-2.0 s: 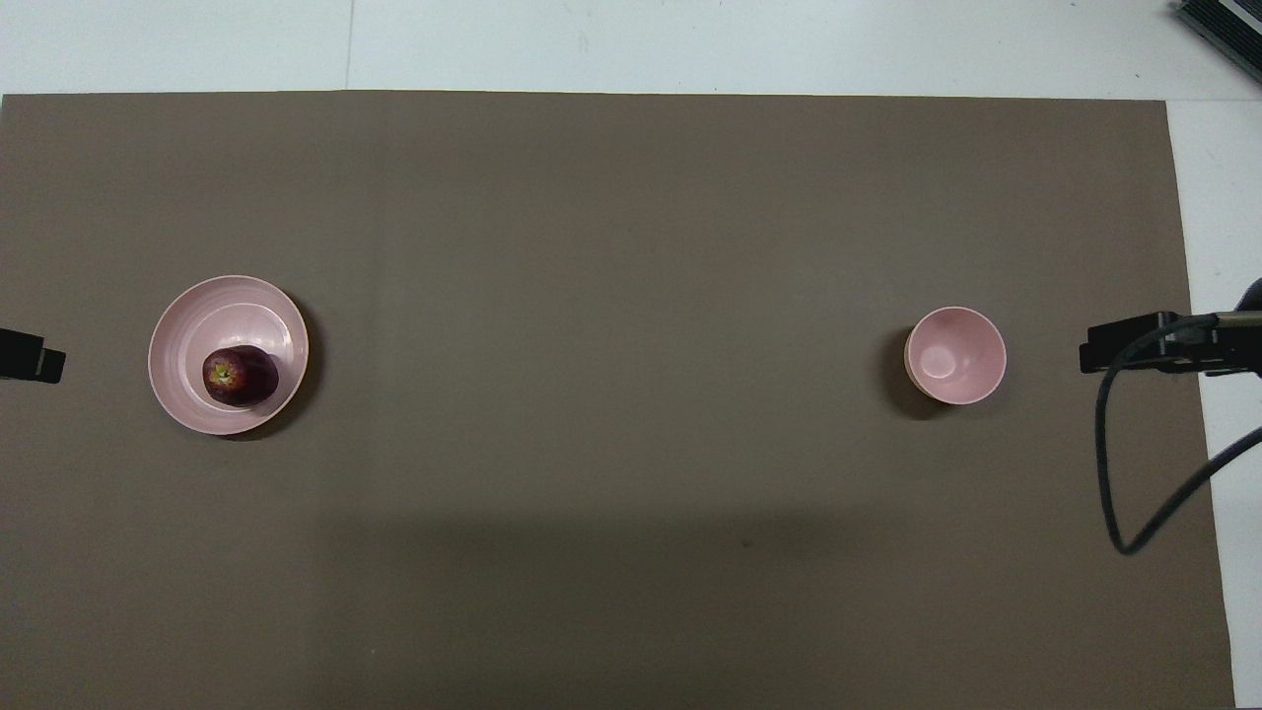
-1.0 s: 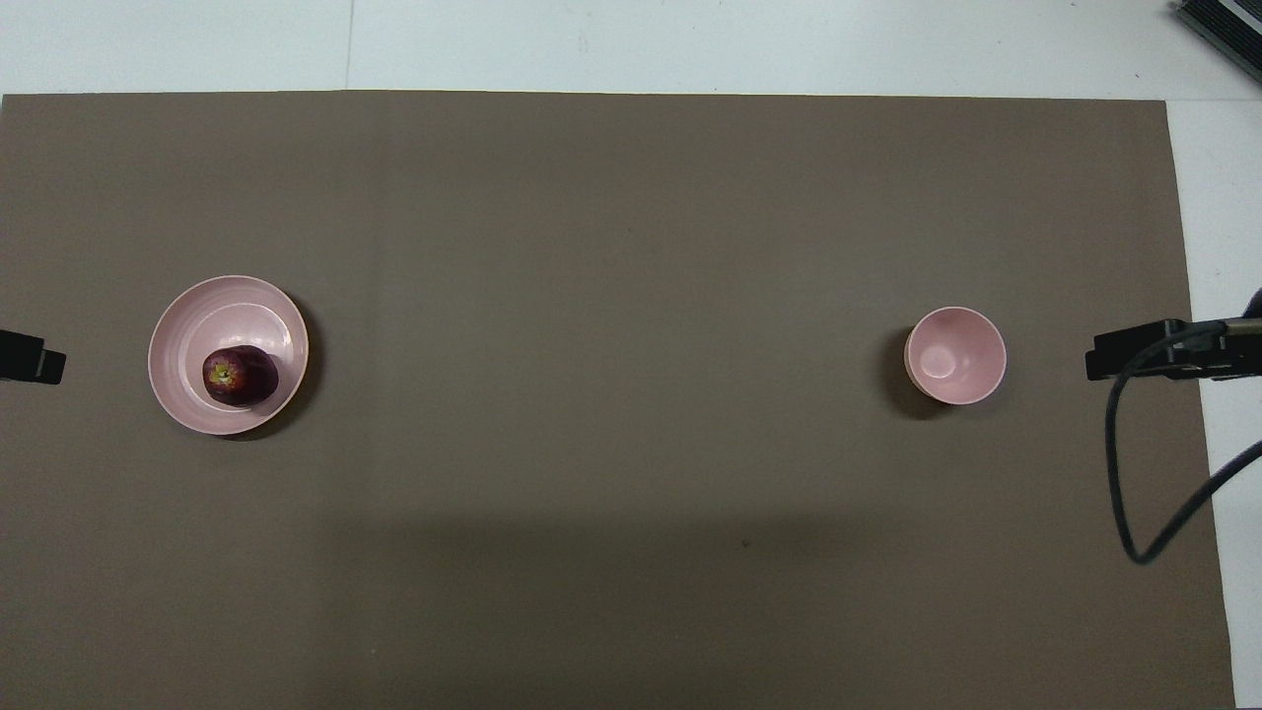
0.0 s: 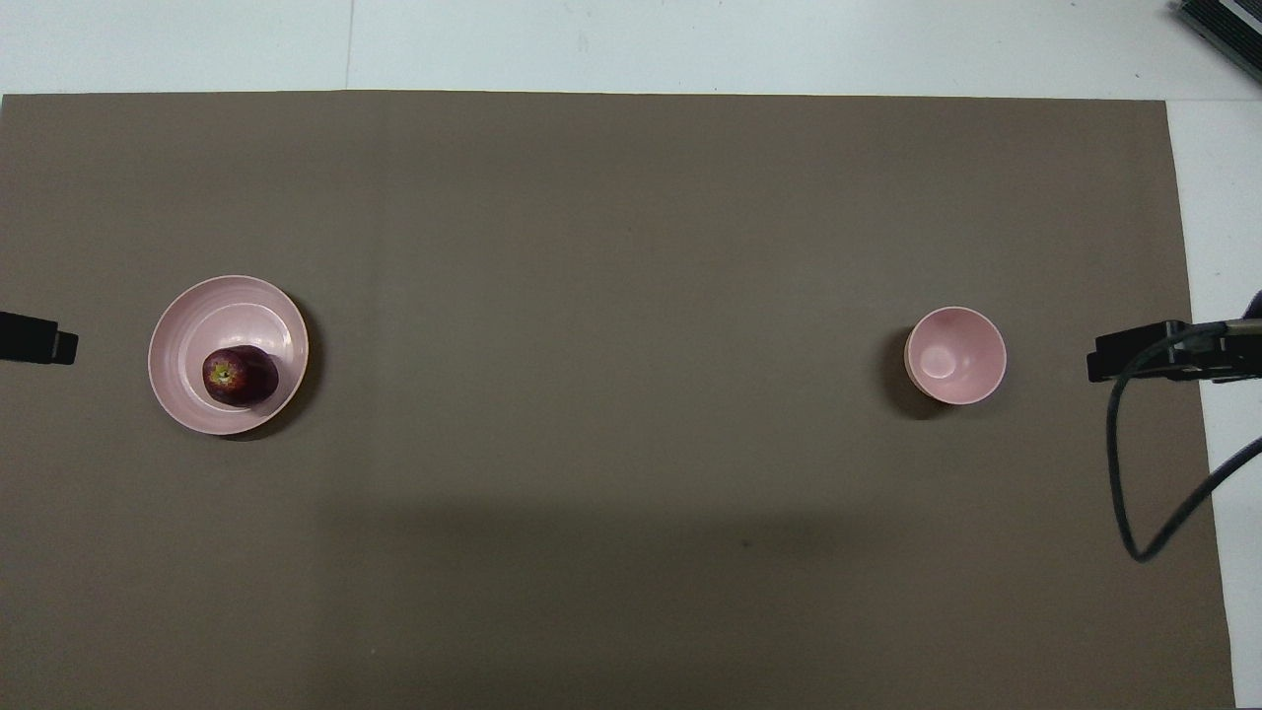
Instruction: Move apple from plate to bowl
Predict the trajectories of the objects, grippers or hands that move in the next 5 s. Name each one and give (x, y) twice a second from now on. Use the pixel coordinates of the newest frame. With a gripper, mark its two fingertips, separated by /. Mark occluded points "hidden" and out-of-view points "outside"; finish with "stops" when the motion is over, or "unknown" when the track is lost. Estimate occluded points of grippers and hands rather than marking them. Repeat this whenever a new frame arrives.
dark red apple: (241, 375) (241, 375) (241, 375) (241, 375) (241, 375) (238, 372) (233, 342) (286, 285) (450, 258) (537, 251) (633, 271)
robot's left gripper: (87, 332)/outside (140, 345)/(43, 344) (204, 362)/(122, 364) (262, 359)/(190, 363) (262, 358)/(190, 362) (255, 360)/(208, 362) (228, 325)/(178, 324) (300, 271)/(248, 279) (460, 227)/(415, 249) (591, 242)/(543, 260) (649, 256)/(598, 271)
robot's right gripper: (1211, 368)/(1097, 366) (1157, 340)/(1052, 338) (1086, 312)/(993, 309) (1048, 308)/(959, 306) (1035, 319)/(947, 318) (1034, 323)/(946, 321) (1033, 324)/(946, 323) (996, 330)/(913, 322) (855, 344)/(783, 303) (764, 309)/(742, 218) (713, 289)/(700, 195)

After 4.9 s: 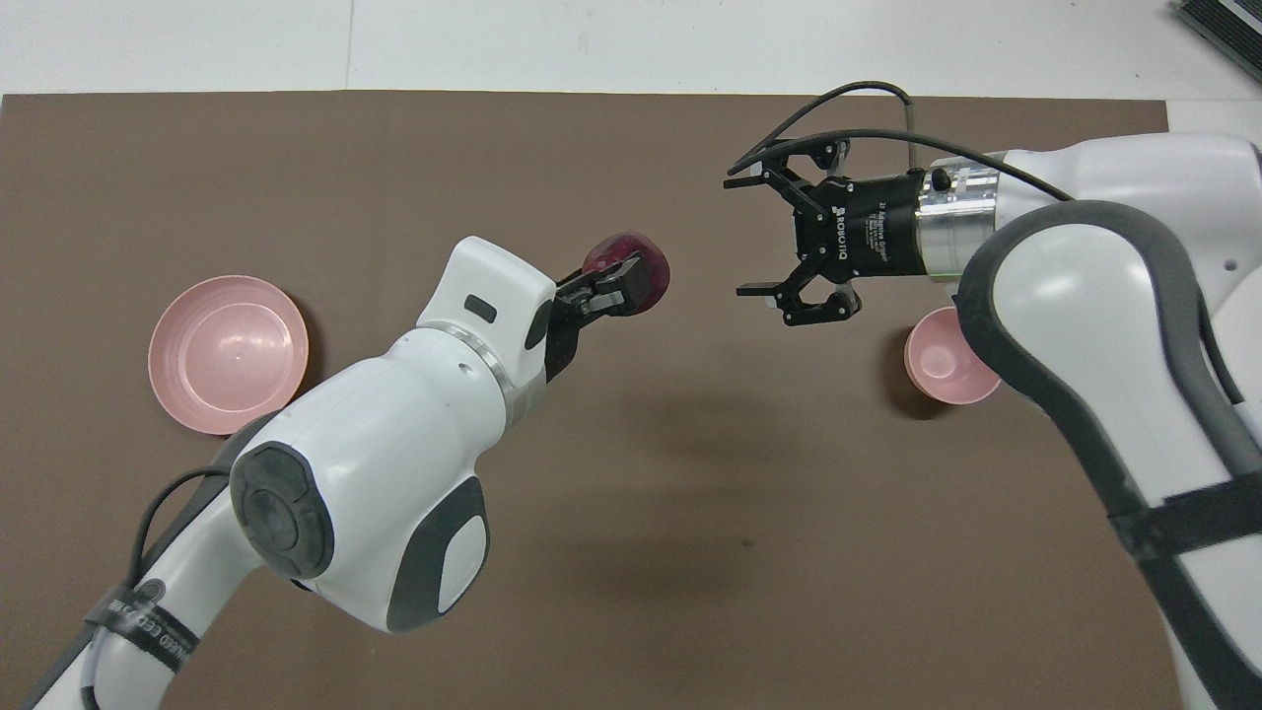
dark red apple: (627, 274) (652, 266) (665, 270) (677, 274) (680, 273) (680, 272) (680, 272) (748, 304) (826, 320) (922, 308) (946, 334)
robot's left gripper: (644, 257)/(593, 272) (676, 253)/(624, 267) (681, 254)/(628, 268) (693, 258)/(639, 271) (694, 257)/(640, 270) (705, 259)/(626, 277) (664, 252)/(582, 277) (587, 295)/(505, 314) (455, 302)/(371, 305) (390, 314)/(293, 300) (361, 330)/(264, 319)
robot's right gripper: (723, 286)/(712, 191) (698, 292)/(684, 199) (697, 298)/(682, 206) (693, 309)/(676, 218) (686, 305)/(672, 231) (685, 304)/(672, 233) (687, 312)/(671, 242) (766, 325)/(738, 262) (888, 309)/(832, 283) (973, 297)/(916, 287) (976, 322)/(922, 315)

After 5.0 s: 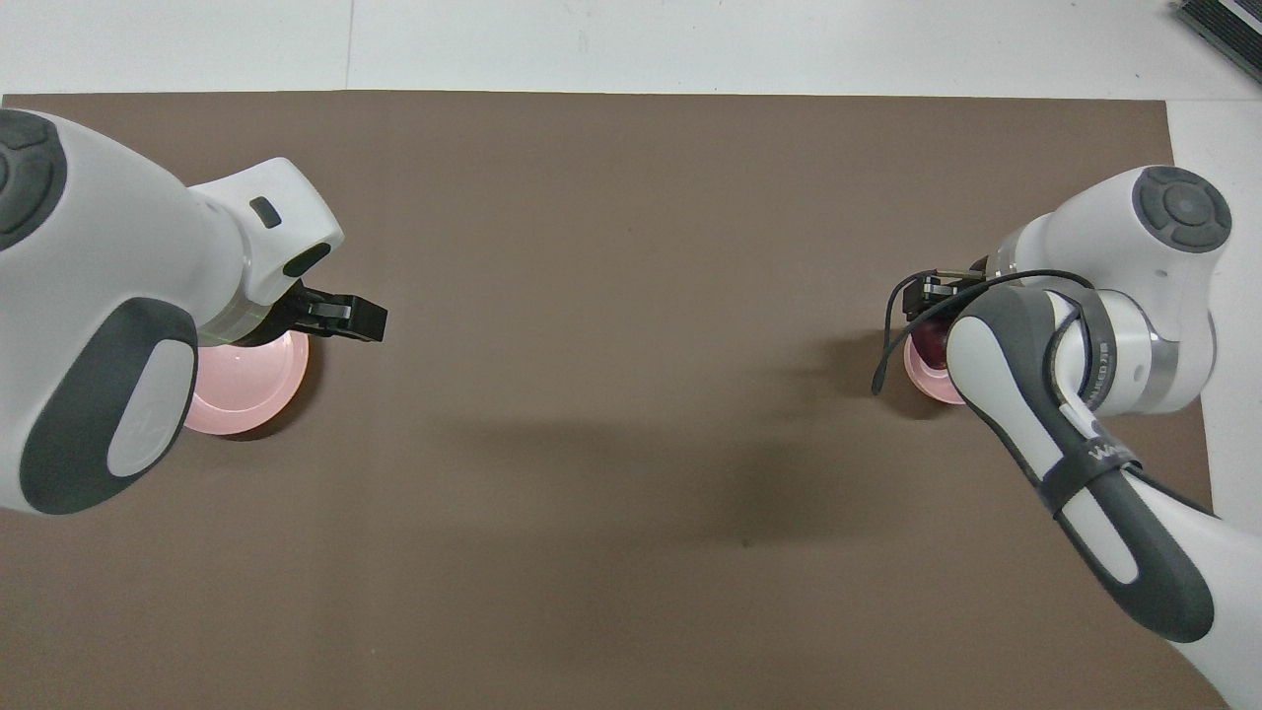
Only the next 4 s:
robot's left gripper: (364, 332)/(268, 320) (353, 336)/(254, 324) (245, 311)/(132, 309) (184, 333)/(59, 335) (169, 350)/(43, 345) (155, 350)/(32, 344) stops
robot's right gripper: (977, 322)/(923, 316) (976, 336)/(922, 330) (979, 340)/(927, 334) (977, 333)/(915, 325) (1050, 295)/(969, 284) (1214, 335)/(1103, 324) (1231, 376)/(1113, 367) (1240, 372)/(1123, 361) (1234, 385)/(1118, 379)

